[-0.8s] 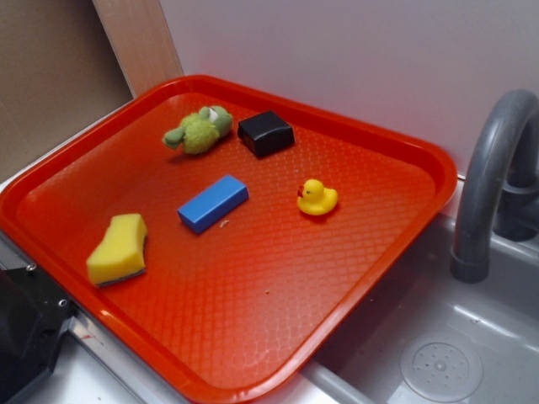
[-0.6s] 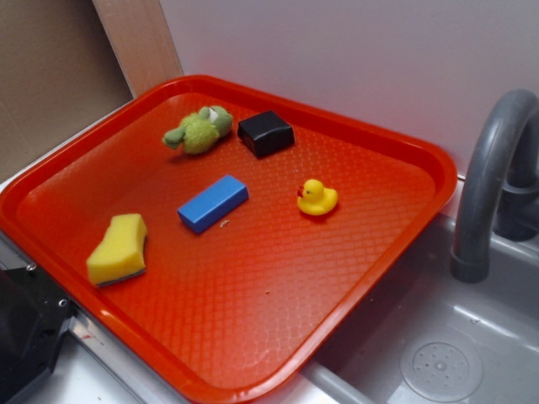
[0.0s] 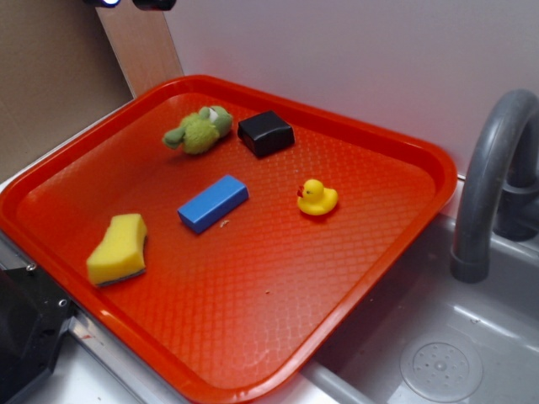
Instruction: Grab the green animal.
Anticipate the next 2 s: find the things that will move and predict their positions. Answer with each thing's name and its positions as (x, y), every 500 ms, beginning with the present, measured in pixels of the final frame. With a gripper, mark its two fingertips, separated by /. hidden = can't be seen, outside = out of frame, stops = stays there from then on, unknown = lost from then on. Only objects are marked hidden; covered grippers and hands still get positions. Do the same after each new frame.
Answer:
green plush animal: (199, 130) (199, 130) (199, 130) (205, 130) (197, 111)
black robot gripper: (106, 5)/(154, 8) (122, 47)/(166, 55) (152, 98)/(191, 112) (175, 128)/(211, 143) (172, 121)/(208, 132)

